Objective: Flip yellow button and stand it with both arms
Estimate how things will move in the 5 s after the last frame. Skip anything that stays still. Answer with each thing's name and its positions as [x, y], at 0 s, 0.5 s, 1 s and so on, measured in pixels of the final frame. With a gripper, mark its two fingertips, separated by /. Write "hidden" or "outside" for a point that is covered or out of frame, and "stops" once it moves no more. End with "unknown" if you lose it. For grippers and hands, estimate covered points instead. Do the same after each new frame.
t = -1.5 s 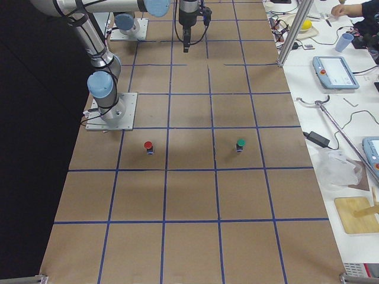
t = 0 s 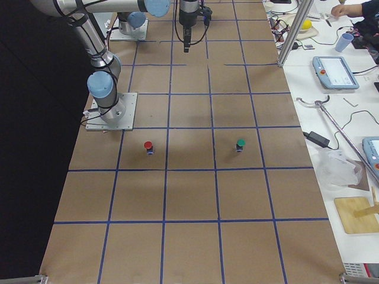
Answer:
robot's left gripper: [192, 0]/[192, 6] [192, 3]/[192, 9] [192, 6]/[192, 9] [192, 5]/[192, 9] [193, 5]/[192, 8] [196, 14]/[196, 14] [201, 24]/[201, 22] [202, 26]/[201, 20] [200, 18]/[198, 11] stops
robot's right gripper: [186, 40]/[186, 52] [186, 40]/[186, 52] [186, 40]/[186, 52] [186, 40]/[186, 52] [187, 40]/[186, 52] [188, 40]/[187, 52] [191, 35]/[188, 48] [199, 22]/[191, 37] [207, 17]/[196, 33] [211, 9]/[199, 23] [209, 8]/[197, 22]

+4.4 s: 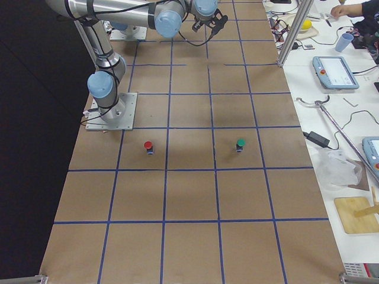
yellow push button: hidden hidden hidden hidden hidden hidden hidden [204, 59] [202, 90] [202, 115] [201, 127]
robot's left gripper: [199, 16]/[197, 9] [199, 17]/[197, 10] [199, 17]/[197, 10] [199, 18]/[198, 10] [199, 18]/[197, 10] [199, 20]/[197, 8] [198, 21]/[197, 3] [202, 21]/[205, 10] [211, 12]/[216, 9] outside/[209, 2] outside
robot's right gripper: [210, 11]/[199, 26] [209, 8]/[197, 22] [207, 12]/[195, 26] [206, 14]/[194, 25] [203, 17]/[197, 22] [203, 17]/[197, 22] [207, 23]/[201, 29] [206, 55]/[202, 62] [201, 85]/[202, 93] [203, 111]/[208, 117] [201, 129]/[208, 133]

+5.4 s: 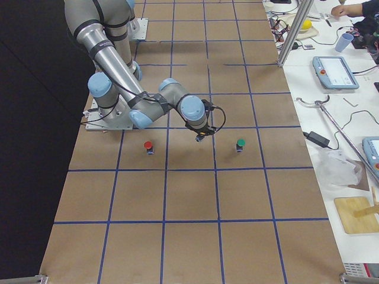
yellow push button: [200, 137] [199, 140] [197, 143] [196, 143] stops
robot's right gripper: [199, 132]/[207, 134] [196, 139]/[204, 140] [195, 139]/[203, 139] [194, 140]/[201, 141] [191, 141]/[202, 142] [190, 134]/[207, 138] [193, 102]/[206, 113] [193, 62]/[196, 77] [186, 43]/[182, 54] [187, 42]/[182, 53] [190, 48]/[186, 59]

